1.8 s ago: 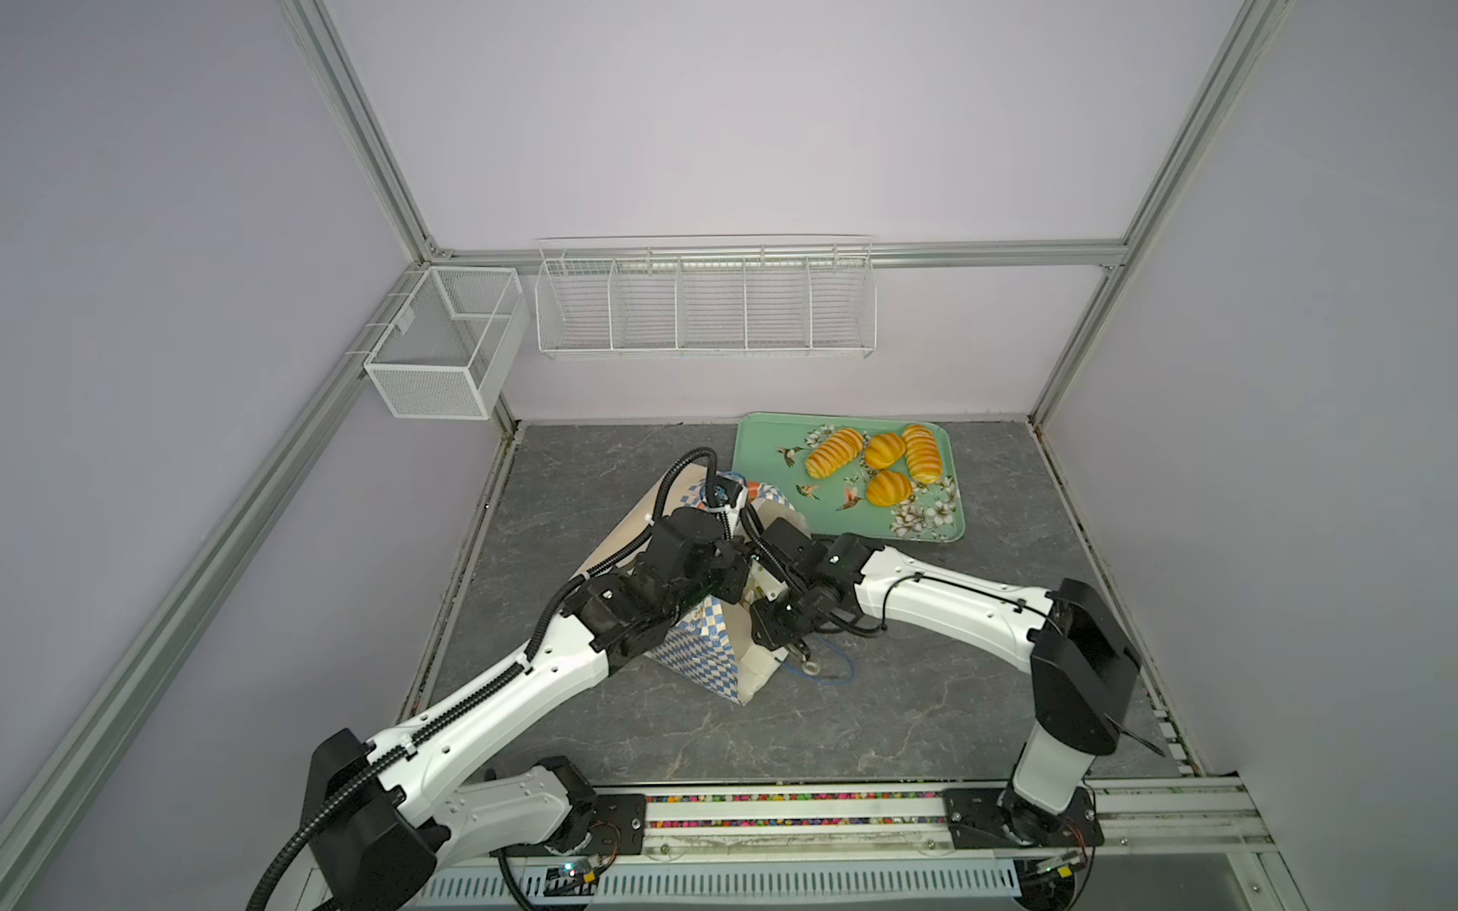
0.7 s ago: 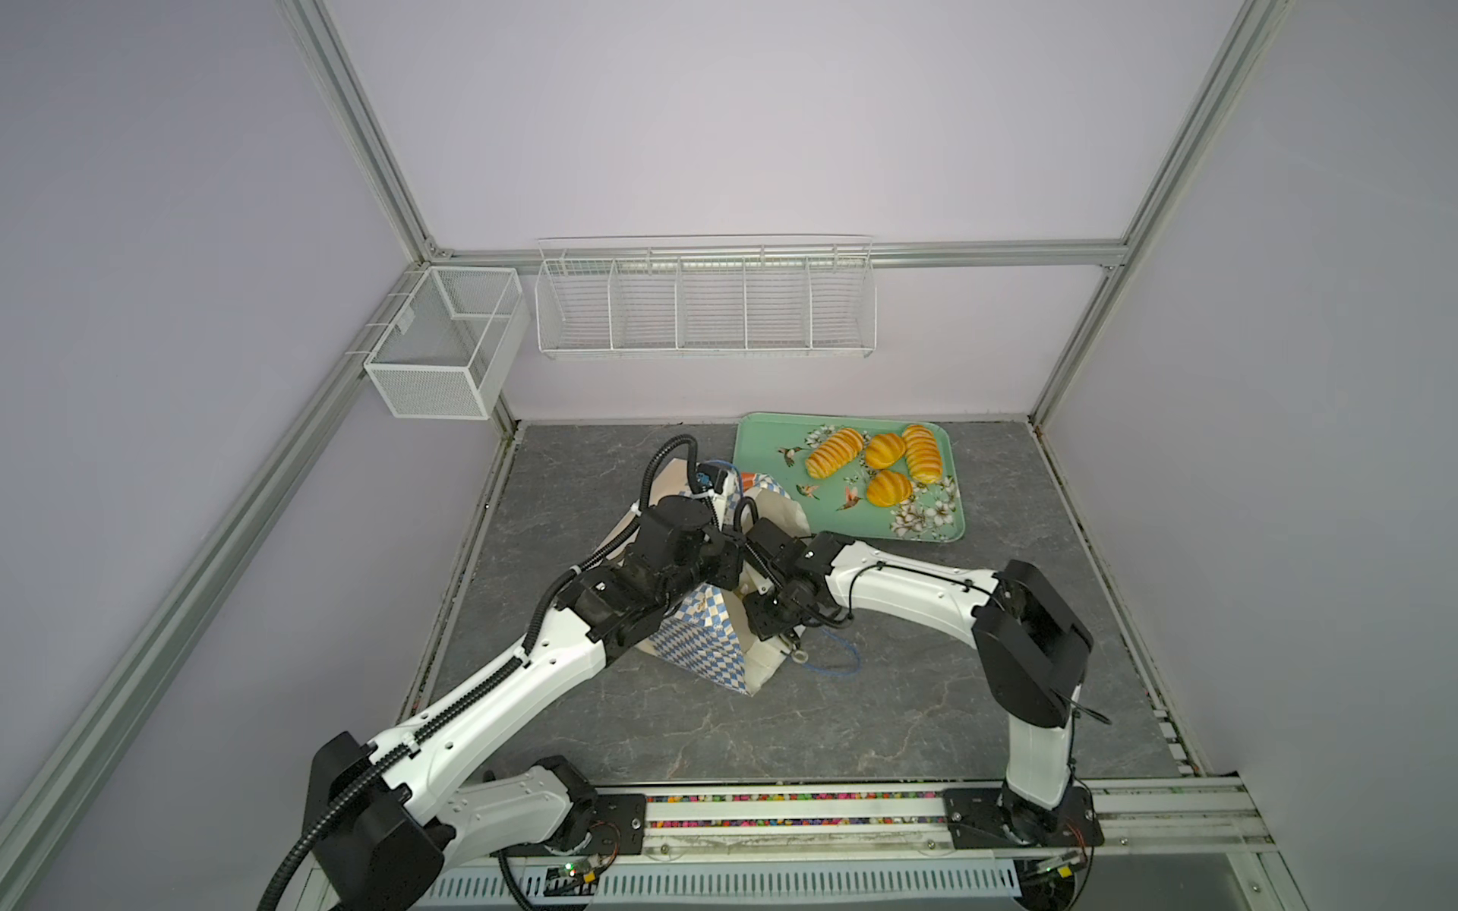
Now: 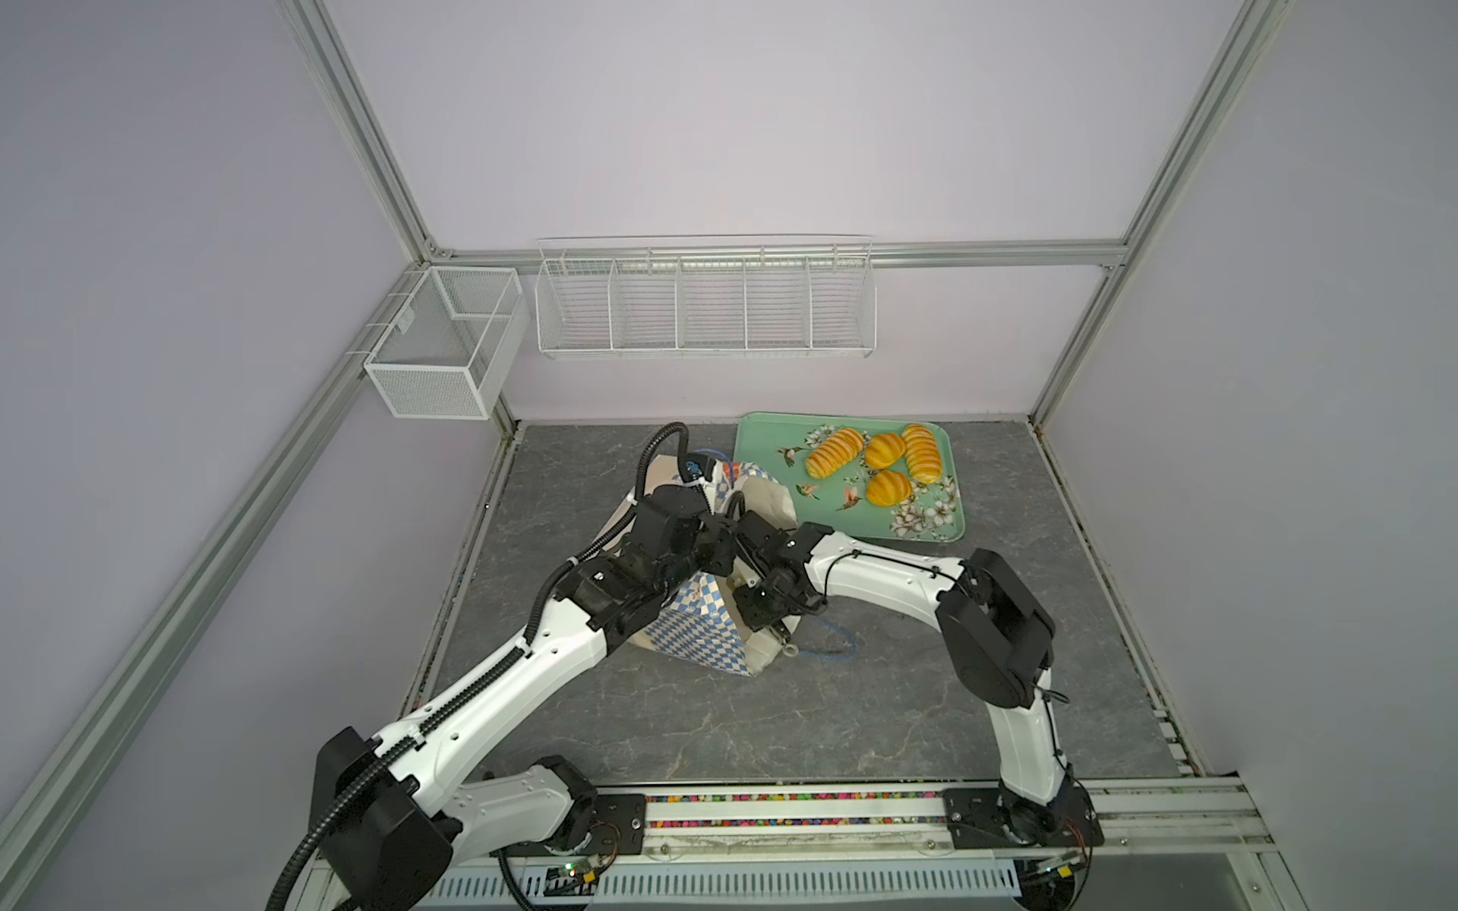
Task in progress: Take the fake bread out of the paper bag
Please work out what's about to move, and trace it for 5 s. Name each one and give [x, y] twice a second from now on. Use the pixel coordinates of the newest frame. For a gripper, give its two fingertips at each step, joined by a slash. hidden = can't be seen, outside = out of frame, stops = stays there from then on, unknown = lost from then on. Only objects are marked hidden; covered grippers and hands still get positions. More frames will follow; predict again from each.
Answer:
blue checkered paper bag: [708, 567] [710, 569] [720, 576] [723, 578] [726, 581] [725, 581] [714, 572] [715, 569] [726, 580] [734, 585] [743, 587]
white-tipped tongs: [752, 590] [757, 588] [774, 590] [784, 594] [794, 599] [780, 597] [774, 592] [772, 598] [789, 605] stops
robot's left gripper: [730, 521]/[732, 522] [731, 521]/[733, 522] [747, 526]/[750, 527] [756, 534]/[759, 534] [758, 536]/[760, 536] [758, 536]/[761, 537] [748, 531]/[750, 531] [750, 537]/[752, 538] [764, 541]/[766, 542] stops
robot's right gripper: [745, 623]/[763, 613] [753, 618]/[761, 613] [770, 619]/[778, 614] [782, 625]/[790, 620] [786, 628]/[794, 623] [768, 629]/[787, 619] [762, 624]/[783, 612] [762, 634]/[780, 623] [773, 634]/[790, 627] [781, 643]/[792, 639] [783, 647]/[797, 641]

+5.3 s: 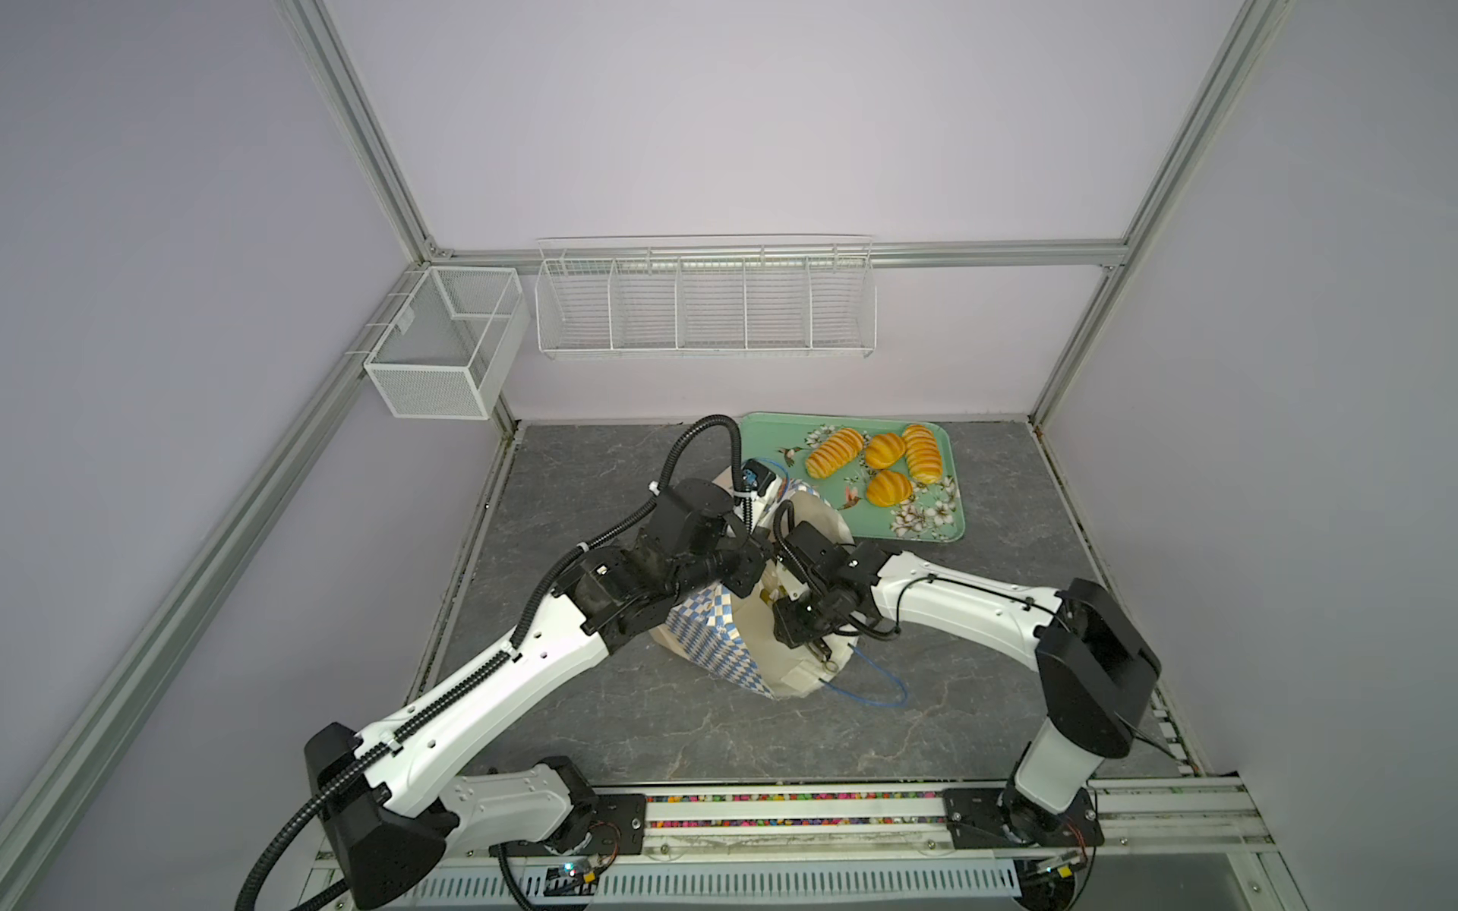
blue checkered paper bag: [750, 588] [746, 580] [745, 575] [754, 588] [760, 595] [755, 585] [753, 575] [753, 570] [750, 571] [747, 565] [717, 549]
round golden bread bun: hidden hidden hidden hidden hidden hidden [791, 509] [808, 467] [799, 419] [821, 362] [876, 352]
white-tipped tongs: [793, 610] [787, 604] [790, 601] [810, 607] [828, 612] [835, 609] [849, 588] [866, 558] [847, 524] [858, 476] [904, 454]
robot's left gripper: [766, 533]/[768, 535] [763, 531]/[765, 533] [753, 531]/[755, 533] [772, 534]/[774, 535] [772, 534]/[774, 536] [756, 519]/[758, 521] [734, 504]/[736, 505] [731, 504]/[733, 505] [740, 512]/[743, 513] [735, 512]/[738, 513] [680, 504]/[683, 505]
robot's right gripper: [777, 635]/[796, 629] [782, 627]/[803, 618] [788, 621]/[797, 616] [811, 630]/[819, 626] [819, 643]/[828, 638] [827, 638]/[836, 633] [849, 625]/[858, 619] [860, 596]/[869, 590] [822, 557]/[832, 552] [828, 505]/[838, 500] [895, 471]/[905, 469]

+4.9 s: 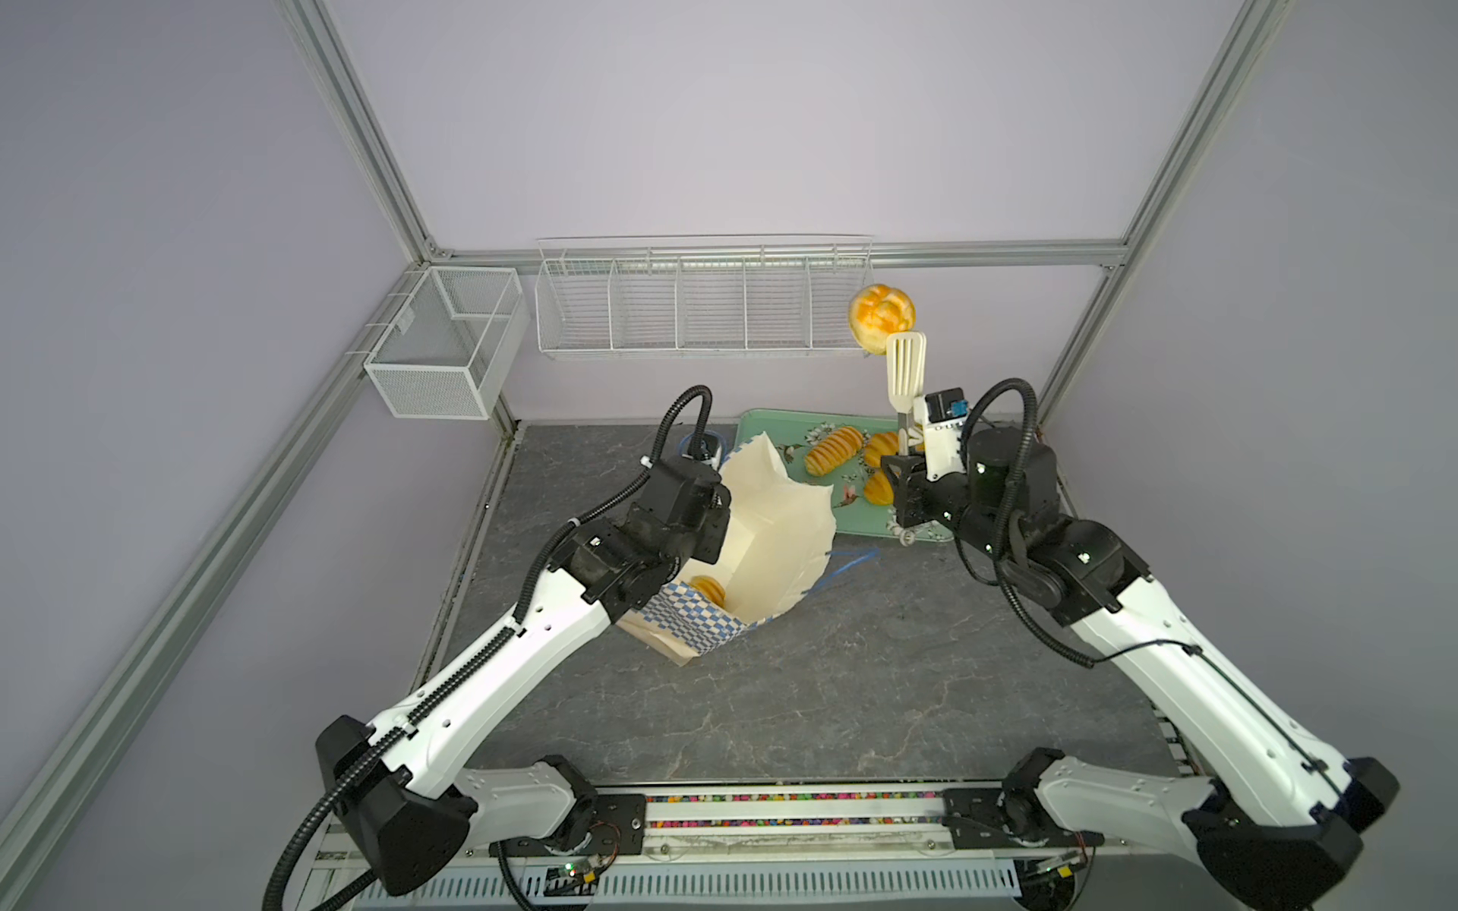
blue checkered paper bag: [729, 551] [685, 543] [650, 533] [654, 530] [663, 537] [690, 564] [692, 572] [691, 589] [692, 610] [691, 604] [683, 584]
round golden bread bun: [882, 319] [860, 435] [836, 481] stops
flat orange bread: [704, 594] [690, 594] hidden hidden [647, 581] hidden hidden hidden hidden hidden hidden
white-tipped tongs: [907, 433] [894, 507] [870, 531] [870, 536] [879, 537] [904, 530] [874, 612] [817, 657] [763, 674] [743, 674] [723, 668]
robot's left gripper: [701, 507]/[703, 508] [624, 491]/[627, 491] [596, 467]/[599, 467] [607, 462]/[610, 463] [624, 470]/[626, 471] [697, 498]/[699, 500] [709, 537]/[711, 539] [709, 563]/[712, 565] [719, 562]/[721, 564] [719, 561]/[721, 563] [703, 552]/[706, 553]
robot's right gripper: [881, 461]/[892, 458] [875, 541]/[884, 540] [860, 559]/[869, 558] [860, 564]/[876, 561] [867, 559]/[883, 557] [893, 549]/[909, 546] [865, 646]/[878, 637] [812, 712]/[825, 698] [752, 702]/[770, 683] [735, 703]/[753, 685] [714, 703]/[731, 686]

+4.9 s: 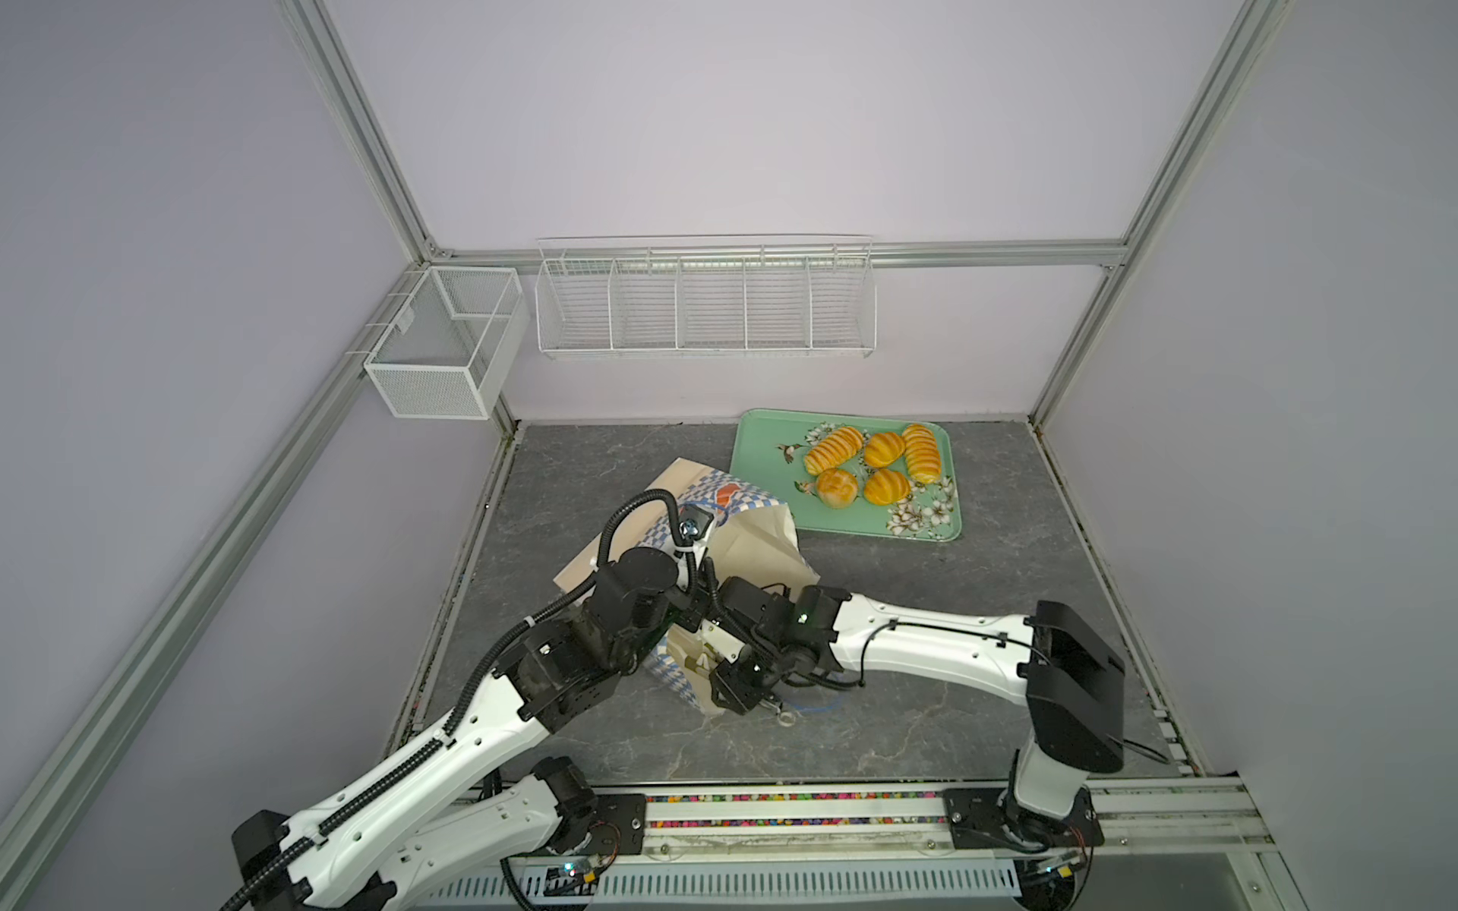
blue checkered paper bag: [686, 585] [665, 578] [704, 590] [719, 592] [712, 585] [704, 578] [699, 567] [747, 574] [758, 547] [744, 545] [732, 538]
white-tipped tongs: [724, 670] [715, 656] [734, 660] [747, 652] [753, 633] [745, 601] [777, 613] [800, 631] [809, 623] [780, 608] [775, 599]
robot's left gripper: [705, 552]/[708, 554] [687, 539]/[689, 540] [727, 550]/[729, 552] [738, 543]/[741, 545] [712, 533]/[741, 550] [687, 569]/[717, 587] [681, 553]/[684, 554] [724, 497]/[726, 499] [781, 504]/[782, 506] [734, 525]/[736, 526] [720, 543]/[722, 544]
robot's right gripper: [715, 703]/[732, 686] [704, 696]/[721, 680] [731, 688]/[739, 681] [751, 679]/[759, 673] [741, 671]/[750, 665] [727, 627]/[735, 622] [761, 639]/[770, 634] [787, 654]/[796, 649] [777, 626]/[786, 621] [771, 632]/[779, 627] [759, 608]/[767, 605]

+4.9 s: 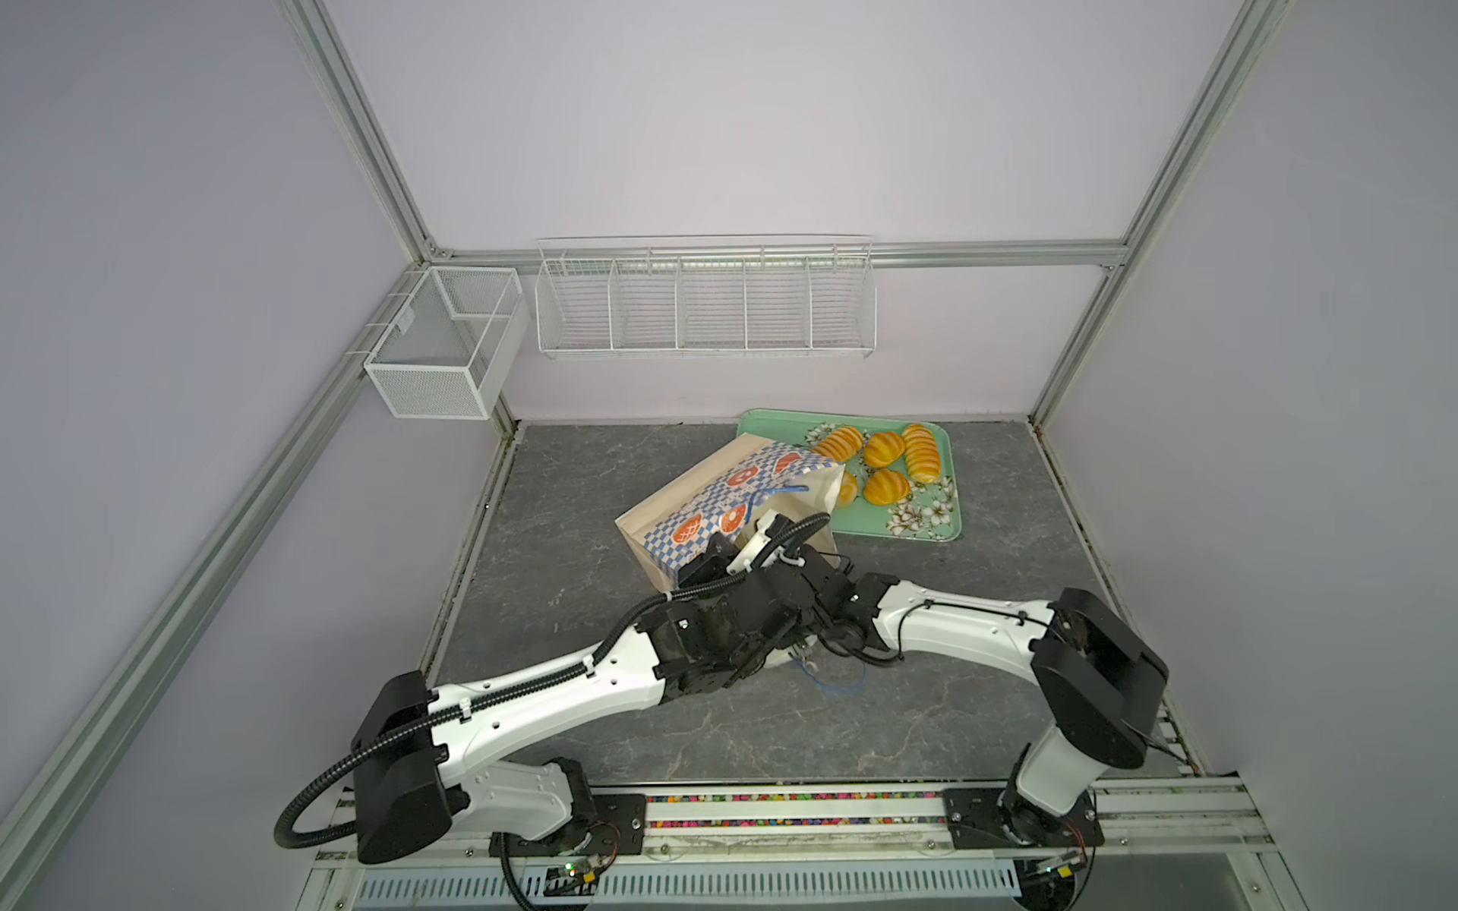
blue checkered paper bag: [734, 540] [727, 529] [727, 528] [720, 524] [699, 524] [712, 522] [723, 522] [728, 524] [717, 524] stops
white-tipped tongs: [774, 599] [779, 601] [770, 589] [770, 567] [817, 596] [810, 605] [807, 612] [807, 617] [787, 609] [770, 606] [758, 600]
robot's left gripper: [717, 536]/[719, 538] [723, 551]/[725, 552] [723, 545]/[725, 546] [713, 538]/[716, 539] [703, 551]/[704, 553] [693, 535]/[695, 536] [732, 512]/[733, 514] [711, 551]/[712, 552] [710, 563]/[711, 565] stops
robot's right gripper: [763, 620]/[771, 616] [768, 619]/[776, 615] [752, 590]/[760, 587] [755, 581]/[764, 577] [810, 628]/[818, 623] [808, 646]/[816, 640] [792, 637]/[799, 632] [793, 645]/[800, 640] [759, 635]/[773, 630] [741, 641]/[759, 644] [725, 645]/[743, 651]

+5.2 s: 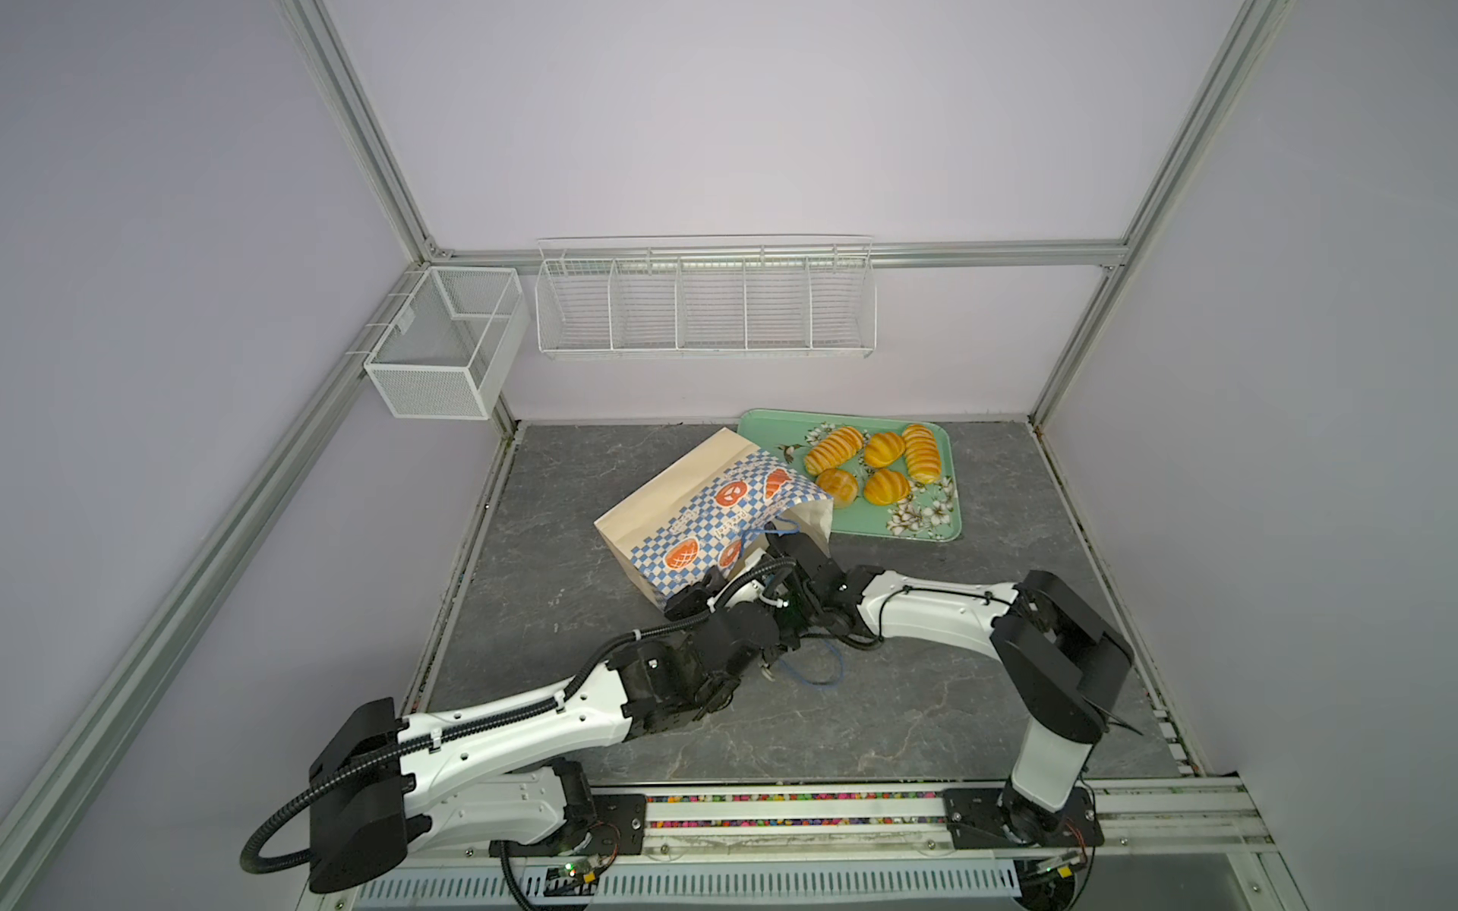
blue checkered paper bag: [715, 526] [712, 526] [705, 529] [689, 536] [679, 522] [661, 538] [649, 531] stops
flat orange bread: hidden hidden hidden [768, 576] [834, 512] [854, 475] [818, 471] [804, 487] [784, 494] [777, 499] [795, 476]
white-tipped tongs: [754, 597] [756, 591] [786, 599] [828, 616] [895, 574] [898, 511] [852, 494] [834, 506] [816, 515] [804, 528] [829, 499]
robot's left gripper: [714, 569]/[716, 570] [709, 569]/[711, 570] [705, 572]/[707, 573] [679, 545]/[682, 546] [658, 538]/[661, 539] [625, 546]/[628, 547] [610, 546]/[613, 547] stops
robot's right gripper: [716, 639]/[734, 646] [727, 634]/[735, 636] [766, 640]/[774, 642] [816, 656]/[824, 654] [881, 604]/[891, 602] [885, 532]/[895, 529] [859, 522]/[867, 517] [846, 535]/[856, 527] [820, 544]/[836, 535] [808, 561]/[820, 553] [833, 534]/[843, 528]

